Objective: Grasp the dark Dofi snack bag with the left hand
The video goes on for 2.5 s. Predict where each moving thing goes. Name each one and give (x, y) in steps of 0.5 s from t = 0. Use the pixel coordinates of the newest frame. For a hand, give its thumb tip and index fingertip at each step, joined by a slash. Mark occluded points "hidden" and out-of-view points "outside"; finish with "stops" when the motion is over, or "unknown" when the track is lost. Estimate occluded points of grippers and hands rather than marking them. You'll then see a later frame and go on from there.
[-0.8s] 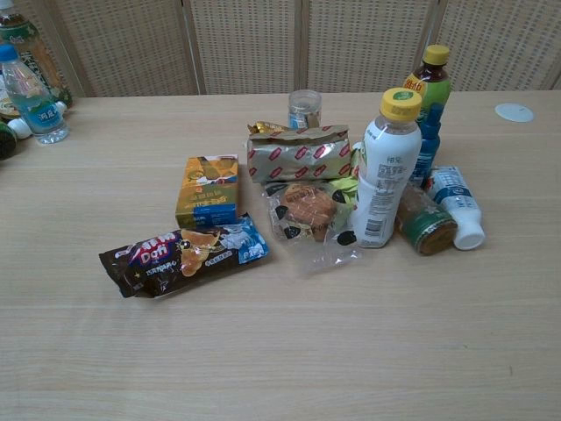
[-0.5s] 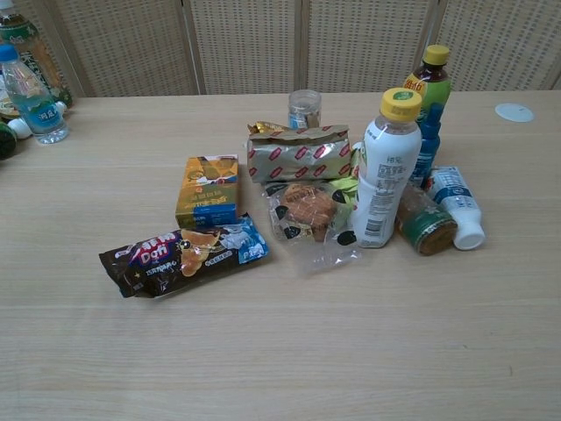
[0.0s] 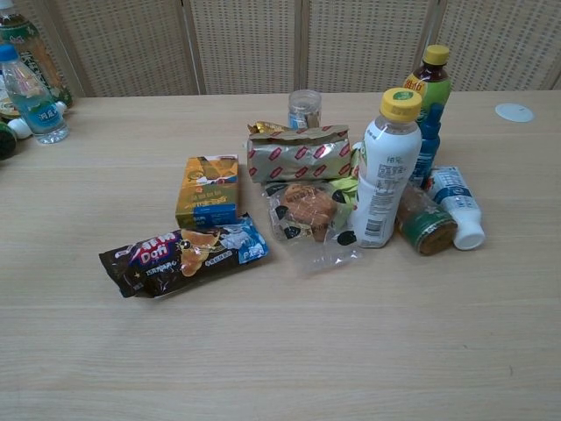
dark Dofi snack bag: (184, 257) (184, 257) (184, 257) (192, 258) (185, 262) (171, 231)
five-fingered robot hand: outside (19, 214)/(121, 164) (74, 249)/(174, 239) (121, 257)/(219, 255) (152, 263)/(221, 268) (148, 234)/(203, 236)

